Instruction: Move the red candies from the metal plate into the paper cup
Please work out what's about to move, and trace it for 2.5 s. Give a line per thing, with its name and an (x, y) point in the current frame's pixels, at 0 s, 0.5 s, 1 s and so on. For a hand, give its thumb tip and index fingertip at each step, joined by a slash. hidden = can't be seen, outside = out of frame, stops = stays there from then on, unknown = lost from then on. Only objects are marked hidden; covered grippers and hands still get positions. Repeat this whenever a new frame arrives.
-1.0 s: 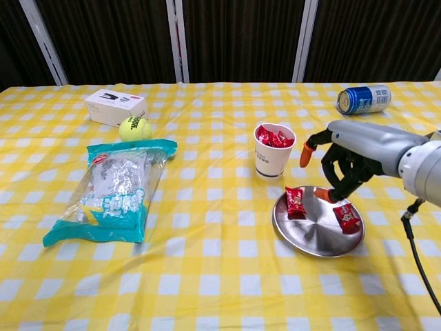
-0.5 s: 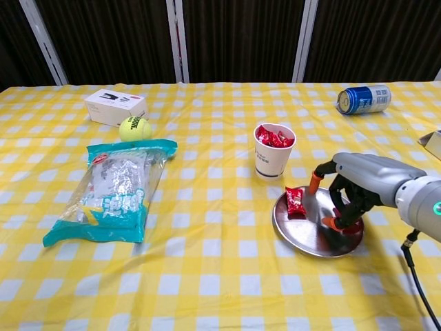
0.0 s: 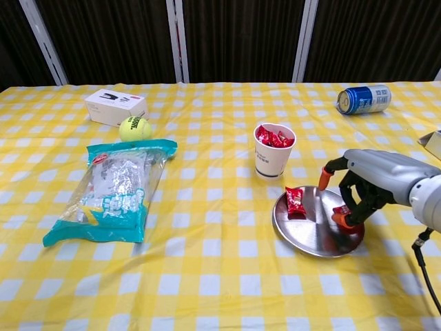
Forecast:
red wrapped candy: (347, 218) (349, 217) (349, 209) (330, 180) (298, 135) (279, 132)
five-fingered robot hand: (333, 217)/(321, 189) (343, 223)/(337, 202) (344, 214)/(343, 202) (325, 185)/(324, 174) (294, 138)/(294, 130) (275, 136)/(273, 130)

